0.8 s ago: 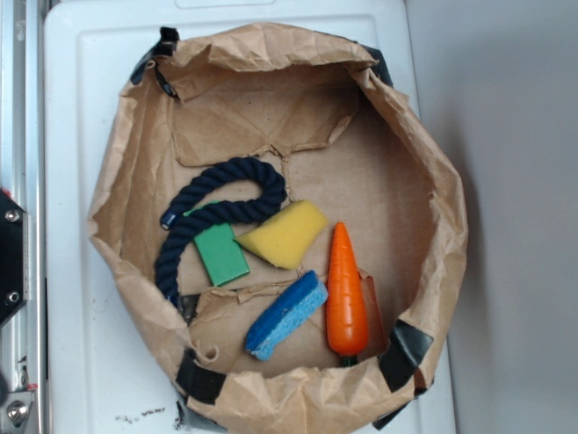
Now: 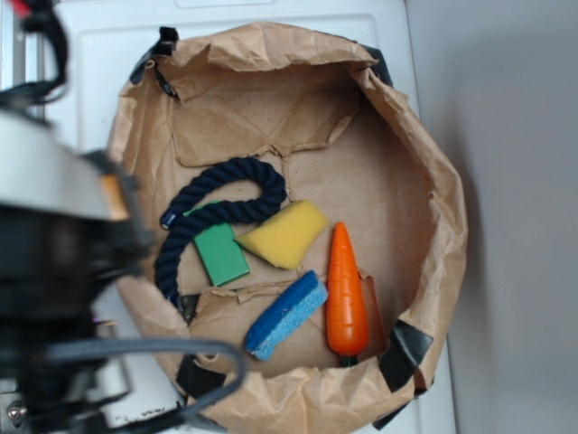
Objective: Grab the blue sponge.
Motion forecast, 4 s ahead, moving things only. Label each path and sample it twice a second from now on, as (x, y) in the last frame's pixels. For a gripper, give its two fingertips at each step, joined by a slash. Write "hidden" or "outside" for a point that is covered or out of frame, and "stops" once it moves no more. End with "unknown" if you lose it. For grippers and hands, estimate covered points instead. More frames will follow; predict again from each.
black robot gripper: (95, 222)/(95, 330) (148, 218)/(155, 324) (201, 215)/(214, 317) (246, 218)/(264, 314) (254, 246)/(275, 322) (262, 275)/(287, 331) (271, 303)/(298, 339) (290, 254)/(317, 288) (309, 205)/(336, 237)

